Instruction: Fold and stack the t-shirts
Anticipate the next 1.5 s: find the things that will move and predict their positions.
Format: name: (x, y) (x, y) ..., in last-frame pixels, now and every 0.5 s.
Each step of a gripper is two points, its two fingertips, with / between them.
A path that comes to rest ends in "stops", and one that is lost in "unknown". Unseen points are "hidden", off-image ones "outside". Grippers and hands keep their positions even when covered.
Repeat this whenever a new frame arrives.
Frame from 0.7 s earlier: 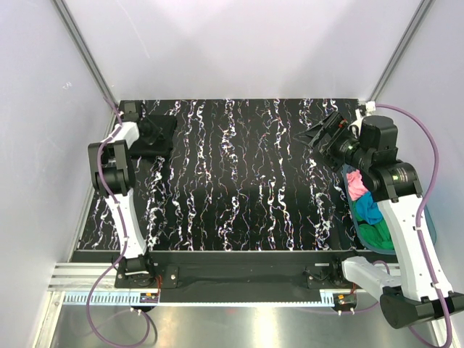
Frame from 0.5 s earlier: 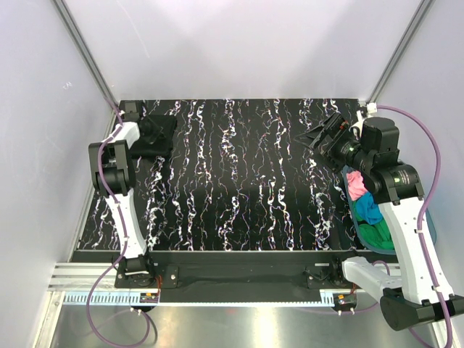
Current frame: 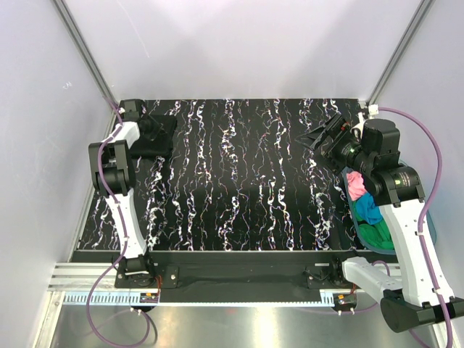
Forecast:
left gripper: (166, 133)/(158, 139) (168, 134)/(160, 140) (167, 115)/(161, 121) (211, 145)/(198, 154)
right gripper: (295, 139)/(311, 155) (295, 138)/(311, 154) (294, 147)/(310, 159) (301, 163)/(316, 177)

